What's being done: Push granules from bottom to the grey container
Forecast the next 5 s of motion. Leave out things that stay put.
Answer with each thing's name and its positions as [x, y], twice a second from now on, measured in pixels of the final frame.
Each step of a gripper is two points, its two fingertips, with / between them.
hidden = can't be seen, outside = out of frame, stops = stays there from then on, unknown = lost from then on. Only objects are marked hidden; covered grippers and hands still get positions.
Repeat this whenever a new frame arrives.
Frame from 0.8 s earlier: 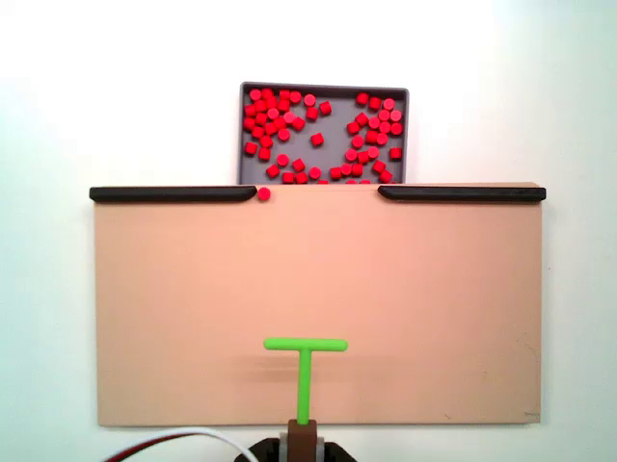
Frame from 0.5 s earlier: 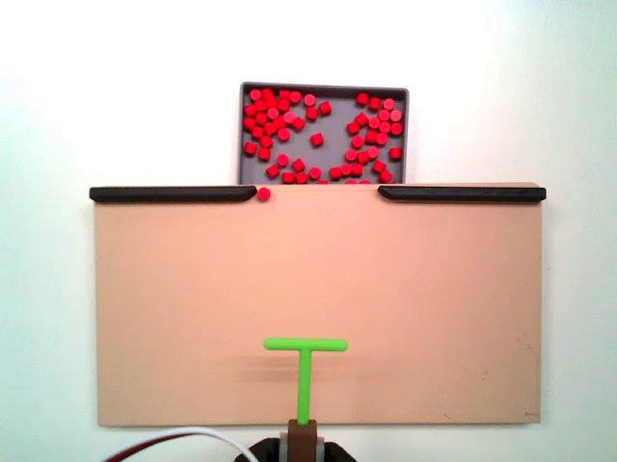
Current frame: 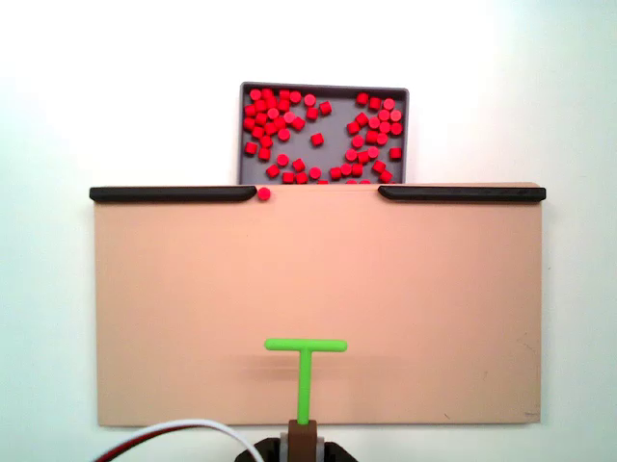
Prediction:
green T-shaped pusher: [305, 393] [304, 394] [311, 394] [312, 394] [308, 386] [301, 357] [293, 319] [288, 310] [285, 293] [284, 269] [285, 265]
gripper: [283, 440]/[321, 442] [283, 440]/[321, 442] [293, 440]/[331, 441] [294, 440]/[332, 441] [290, 430]/[327, 431] [282, 399]/[318, 400] [274, 360]/[309, 362] [270, 349]/[305, 351] [267, 329]/[301, 331] [266, 303]/[300, 305] [267, 297]/[301, 299]

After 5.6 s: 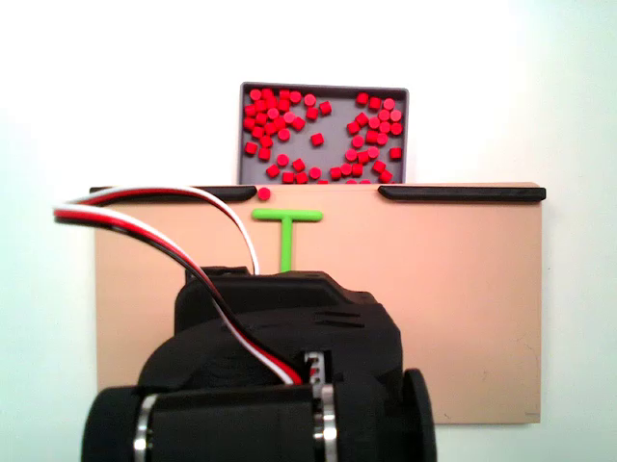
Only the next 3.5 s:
red cylindrical granule: [263, 194] [263, 194] [263, 194] [263, 194] [256, 187] [252, 182] stops
green T-shaped pusher: [286, 259] [287, 257] [287, 255] [287, 253] [289, 244] [293, 224] [298, 265] [301, 416]
gripper: [268, 291]/[302, 293] [269, 289]/[302, 291] [269, 287]/[303, 289] [270, 285]/[304, 287] [272, 275]/[306, 277] [275, 257]/[309, 259] [279, 303]/[316, 305] [283, 460]/[322, 460]

